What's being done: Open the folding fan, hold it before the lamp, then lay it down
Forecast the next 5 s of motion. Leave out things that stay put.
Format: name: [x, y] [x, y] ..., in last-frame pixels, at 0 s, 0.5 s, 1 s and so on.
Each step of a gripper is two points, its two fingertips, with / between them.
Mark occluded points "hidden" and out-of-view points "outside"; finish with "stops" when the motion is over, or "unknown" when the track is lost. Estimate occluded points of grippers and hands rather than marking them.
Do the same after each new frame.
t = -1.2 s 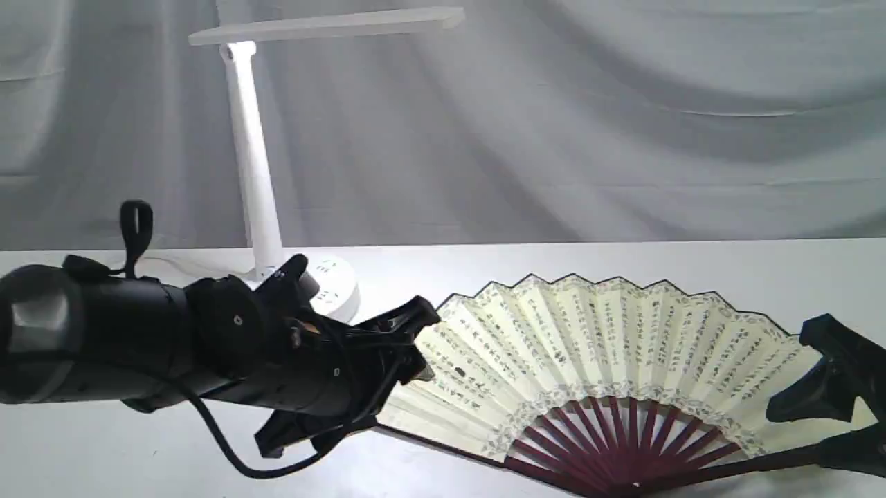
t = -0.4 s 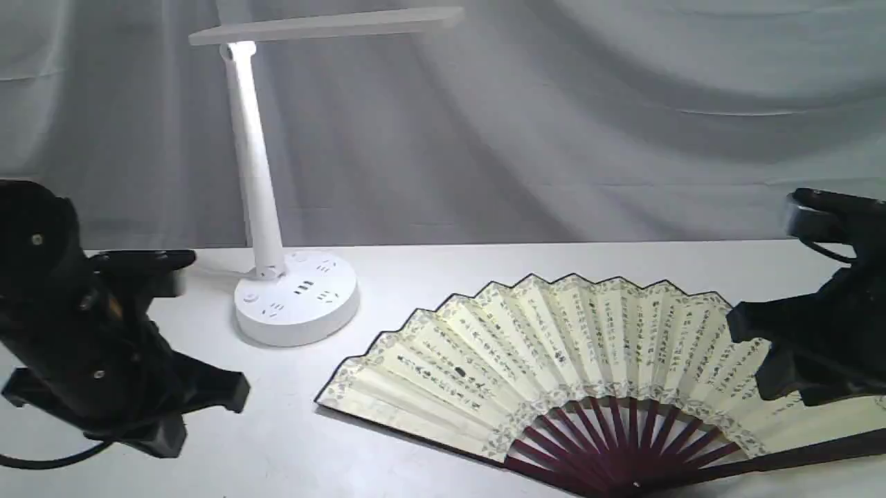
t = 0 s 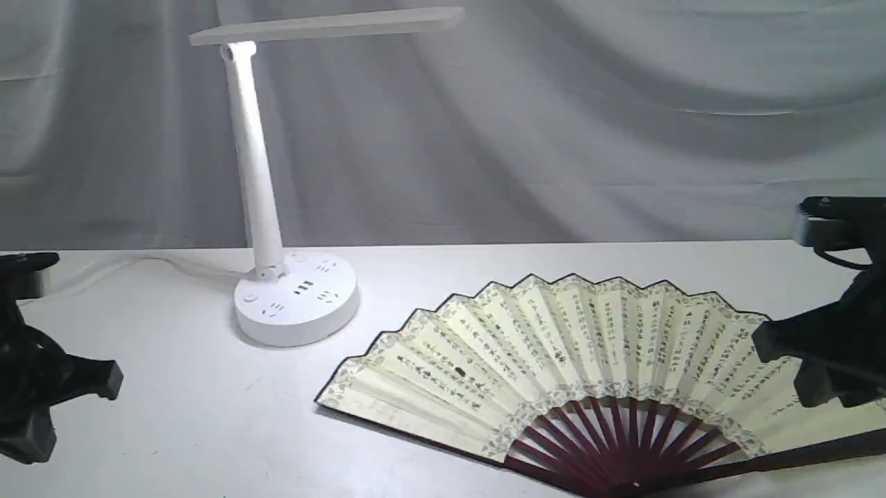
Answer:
robot's left gripper: [51, 446]/[51, 446] [29, 443]/[29, 443] outside outside outside outside outside outside outside outside outside
robot's right gripper: [802, 398]/[844, 399] [869, 404]/[869, 404] outside outside outside outside outside outside outside outside outside

